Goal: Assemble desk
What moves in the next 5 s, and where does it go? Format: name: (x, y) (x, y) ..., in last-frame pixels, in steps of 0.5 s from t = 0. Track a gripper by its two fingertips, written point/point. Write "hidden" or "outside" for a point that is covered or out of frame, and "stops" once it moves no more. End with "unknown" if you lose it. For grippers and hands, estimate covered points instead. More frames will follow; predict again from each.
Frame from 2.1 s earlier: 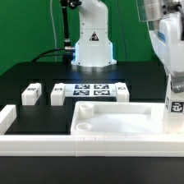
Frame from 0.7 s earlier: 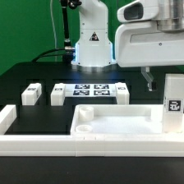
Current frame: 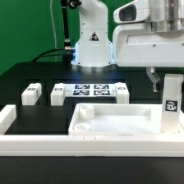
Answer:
white tagged desk leg: (172, 105) (168, 105) stops
gripper: (163, 91)/(182, 92) (160, 91)/(178, 92) (159, 76)/outside (162, 65)/outside (154, 63)/outside (141, 65)/(177, 62) (122, 72)/(153, 70) (119, 77)/(149, 74) (113, 81)/(141, 80) (111, 87)/(137, 86) (111, 90)/(137, 89)

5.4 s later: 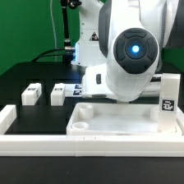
white tagged desk leg: (122, 94) (121, 86) (120, 79) (118, 67) (110, 50) (102, 51) (92, 57) (72, 63) (77, 68) (96, 72) (89, 81)
gripper: (109, 97)/(134, 96) (114, 97)/(128, 96) (116, 97)/(127, 96) (109, 61)/(122, 59) (108, 57)/(121, 55) (93, 37)/(108, 35) (86, 34)/(102, 31) (60, 31)/(77, 31) (63, 35)/(80, 35) (80, 45)/(97, 44) (71, 55)/(88, 55)

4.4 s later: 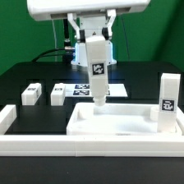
white desk top: (124, 122) (124, 122) (124, 122) (123, 122) (121, 122) (120, 122) (120, 122) (120, 122) (120, 122) (120, 122) (123, 122)
white tagged desk leg: (169, 104) (169, 104) (169, 104) (168, 104) (165, 104) (163, 104) (163, 104) (163, 104) (163, 104) (163, 104) (168, 104)
white tagged desk leg: (97, 70) (90, 79) (83, 88) (78, 95) (77, 97) (76, 99) stops
gripper: (84, 42)/(101, 40) (71, 53)/(88, 53) (70, 62)/(87, 63) (68, 70)/(85, 71) (68, 70)/(85, 72) (59, 70)/(94, 73) (63, 70)/(100, 69) (69, 74)/(105, 69) (60, 78)/(97, 74) (58, 82)/(86, 80) (66, 82)/(81, 81)

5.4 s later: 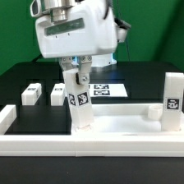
gripper: (72, 82)/(81, 83) (78, 82)/(80, 84) (77, 81)/(91, 84) (69, 83)/(99, 83) (66, 83)/(99, 81) (78, 82)/(90, 82) (87, 82)/(89, 86) (78, 83)/(98, 87) (68, 83)/(100, 81) (64, 83)/(93, 79) (72, 82)/(86, 81)

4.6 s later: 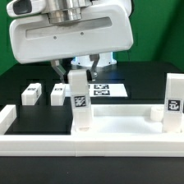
white tagged desk leg: (80, 101) (80, 101) (79, 101) (81, 102) (83, 102) (83, 102) (83, 102) (83, 102) stops
gripper: (68, 82)/(88, 80) (73, 81)/(87, 81) (80, 81)/(83, 84) (85, 81)/(89, 86) (72, 81)/(98, 82) (63, 87)/(100, 83) (73, 86)/(89, 85) (79, 84)/(88, 87) (82, 85)/(85, 89) (80, 82)/(101, 86) (68, 87)/(104, 84)

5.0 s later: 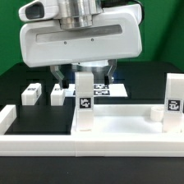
gripper: (68, 87)/(104, 84) (78, 87)/(94, 87) (85, 86)/(95, 88) (89, 87)/(91, 91) (74, 88)/(99, 88) (64, 89)/(100, 85) (73, 88)/(89, 86) (77, 86)/(89, 87) (91, 86)/(92, 90) (78, 87)/(96, 91) (72, 90)/(103, 90)

